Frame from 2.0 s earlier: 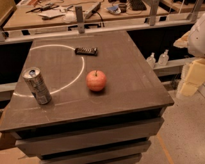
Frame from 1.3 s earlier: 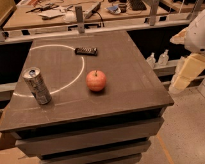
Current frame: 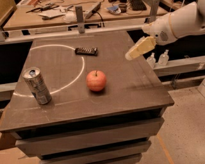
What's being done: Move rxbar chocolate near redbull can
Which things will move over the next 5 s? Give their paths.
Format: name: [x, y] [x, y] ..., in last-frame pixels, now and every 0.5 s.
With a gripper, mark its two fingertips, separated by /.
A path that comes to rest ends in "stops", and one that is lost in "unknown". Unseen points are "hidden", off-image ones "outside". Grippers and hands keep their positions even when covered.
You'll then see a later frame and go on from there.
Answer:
robot gripper: [127, 57]/[143, 29] [116, 55]/[129, 26] [110, 55]/[122, 27] [106, 55]/[117, 29] [103, 53]/[111, 30] [99, 54]/[106, 32] [94, 55]/[101, 34] [91, 58]/[97, 37] [88, 59]/[92, 43] [88, 51]/[89, 45] [89, 47]/[89, 44]

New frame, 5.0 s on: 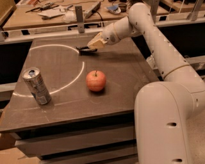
black chocolate rxbar: [87, 49] [81, 52] [79, 56] [79, 59] [79, 61] [76, 66] [73, 69] [71, 73] [73, 78] [75, 82] [75, 82]
robot gripper: [89, 47]/[89, 44] [85, 49]/[84, 47] [84, 53]/[83, 50] [84, 56]/[83, 52] [83, 59]/[82, 55] [79, 62]/[78, 58] [76, 65]/[74, 62] [74, 69]/[72, 61] [77, 75]/[72, 54] [81, 78]/[75, 48] [85, 76]/[82, 44]

